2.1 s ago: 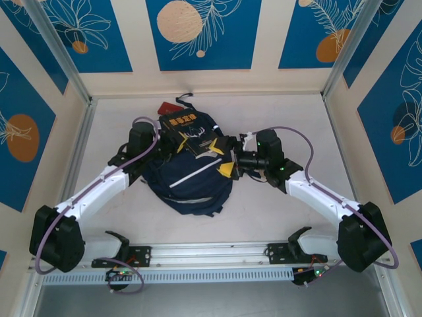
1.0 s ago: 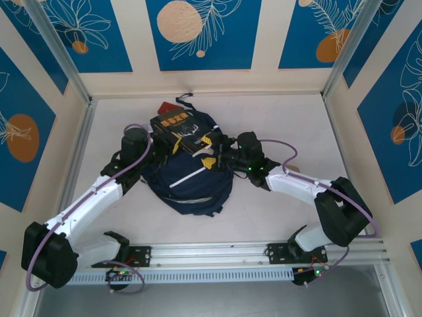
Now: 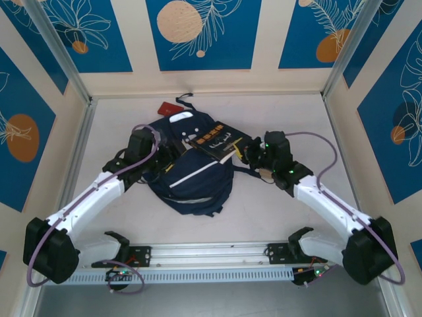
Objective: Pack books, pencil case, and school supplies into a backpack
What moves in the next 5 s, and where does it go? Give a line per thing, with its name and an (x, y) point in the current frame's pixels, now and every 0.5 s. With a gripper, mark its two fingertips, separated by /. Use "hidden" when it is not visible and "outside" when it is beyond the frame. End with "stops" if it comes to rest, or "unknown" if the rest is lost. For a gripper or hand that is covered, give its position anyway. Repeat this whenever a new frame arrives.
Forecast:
black book with orange title: (220, 141) (262, 144) (267, 153) (269, 154) (274, 158) (251, 164) (228, 164) hidden hidden hidden hidden
navy blue backpack: (185, 161) (185, 161) (185, 161) (185, 161) (188, 160) (198, 160) stops
left gripper: (175, 157)/(173, 166) (199, 180)/(187, 180) (212, 186)/(201, 185) (207, 185)/(205, 185) (207, 174)/(204, 174) (210, 159)/(207, 159) (211, 156)/(208, 156) (212, 155)/(209, 155) (212, 154)/(210, 154) (208, 155)/(202, 155) (201, 161)/(190, 162)
right gripper: (234, 145)/(235, 151) (274, 154)/(275, 158) (278, 161)/(278, 166) (279, 162)/(280, 167) (284, 166)/(284, 170) (264, 168)/(265, 173) (240, 167)/(241, 171) (226, 166)/(226, 170) (219, 164)/(219, 173) (232, 163)/(235, 175) (243, 166)/(248, 174)

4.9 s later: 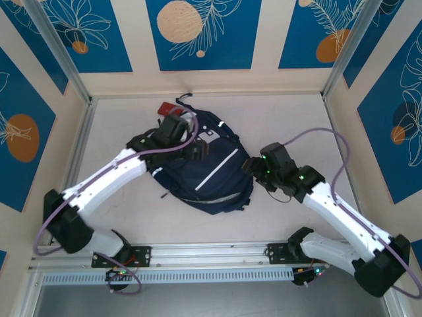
navy blue backpack: (201, 162) (200, 160) (199, 158) (200, 157) (200, 155) (200, 155) (200, 155) (200, 155) (199, 154) (196, 153) (190, 154)
left gripper: (203, 158)/(191, 158) (192, 173)/(183, 174) (181, 187)/(174, 190) (177, 191)/(172, 195) (178, 190)/(174, 193) (180, 190)/(176, 193) (184, 190)/(180, 195) (183, 190)/(181, 192) (183, 191)/(181, 193) (184, 192)/(182, 194) (190, 190)/(189, 195)
right gripper: (244, 166)/(249, 174) (238, 165)/(242, 170) (232, 163)/(234, 167) (230, 161)/(232, 163) (230, 158)/(232, 160) (231, 156)/(232, 158) (231, 156)/(232, 158) (229, 158)/(232, 162) (218, 171)/(230, 179) (206, 184)/(215, 190) (210, 179)/(218, 186)

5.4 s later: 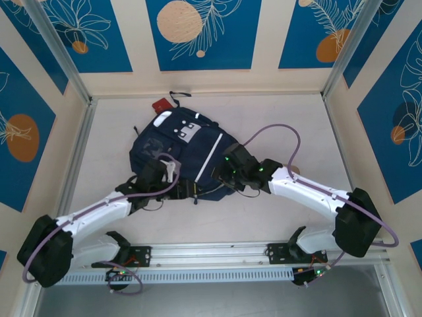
navy blue backpack: (185, 154) (187, 153) (187, 153) (187, 153) (187, 153) (187, 153) (188, 153) (200, 156) (212, 158) (222, 160) (222, 159)
left gripper: (195, 188)/(194, 196) (175, 176)/(170, 186) (170, 182)/(164, 194) (169, 185)/(165, 197) (171, 184)/(170, 195) (177, 188)/(176, 189) (178, 188)/(177, 189) (180, 179)/(178, 181) (181, 171)/(180, 173) (183, 165)/(181, 168) (184, 173)/(183, 176)
right gripper: (214, 176)/(220, 182) (186, 201)/(189, 205) (185, 201)/(188, 204) (184, 201)/(187, 203) (183, 200)/(185, 202) (192, 200)/(193, 202) (217, 192)/(218, 193) (207, 195)/(208, 198) (196, 199)/(198, 202) (188, 201)/(190, 205) (186, 198)/(188, 201)

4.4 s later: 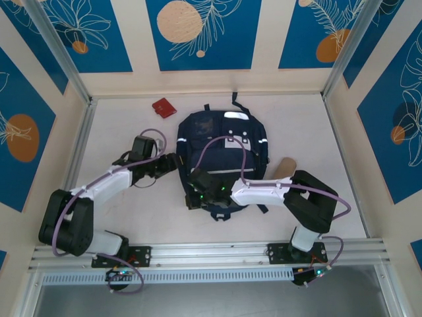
navy blue backpack: (222, 160) (222, 159) (223, 157) (224, 155) (223, 154) (219, 151) stops
left gripper: (183, 164)/(181, 166) (184, 172)/(183, 174) (186, 173)/(185, 175) (185, 168)/(184, 169) (179, 164)/(176, 167) (180, 170)/(171, 178) (182, 172)/(176, 179) (181, 175)/(181, 177) (181, 176)/(180, 178) (179, 175)/(177, 177) (178, 171)/(176, 173)
right gripper: (188, 202)/(191, 206) (186, 199)/(188, 202) (196, 197)/(198, 199) (211, 196)/(213, 198) (215, 195)/(217, 197) (195, 190)/(199, 193) (193, 193)/(196, 196) (198, 196)/(200, 198) (222, 194)/(224, 196) (236, 185)/(237, 187) (236, 181)/(237, 184)

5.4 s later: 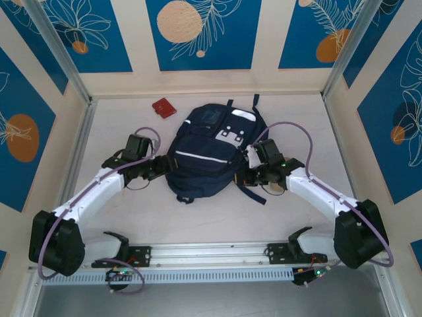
left gripper: (177, 167)/(175, 170) (197, 178)/(193, 179) (208, 187)/(201, 186) (203, 184)/(201, 183) (210, 186)/(208, 185) (216, 178)/(207, 178) (220, 180)/(211, 180) (221, 183)/(214, 183) (215, 183)/(211, 182) stops
right gripper: (235, 178)/(236, 181) (228, 179)/(229, 181) (224, 179)/(225, 182) (233, 175)/(234, 177) (241, 165)/(246, 170) (242, 160)/(252, 167) (247, 158)/(256, 166) (251, 157)/(256, 164) (239, 154)/(242, 158) (234, 153)/(236, 155) (236, 154)/(238, 156)

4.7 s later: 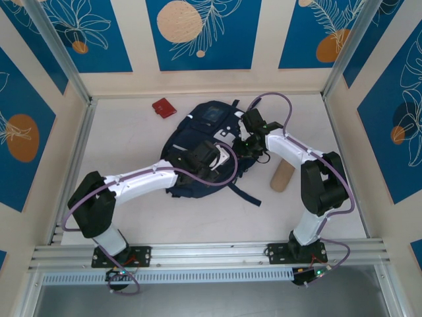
right gripper: (233, 153)/(235, 155) (238, 155)/(240, 157) (238, 172)/(240, 175) (238, 157)/(241, 160) (239, 152)/(243, 155) (240, 155)/(245, 158) (240, 156)/(244, 159) (239, 158)/(242, 160) (239, 159)/(240, 162) (236, 167)/(237, 169) (231, 176)/(232, 178)

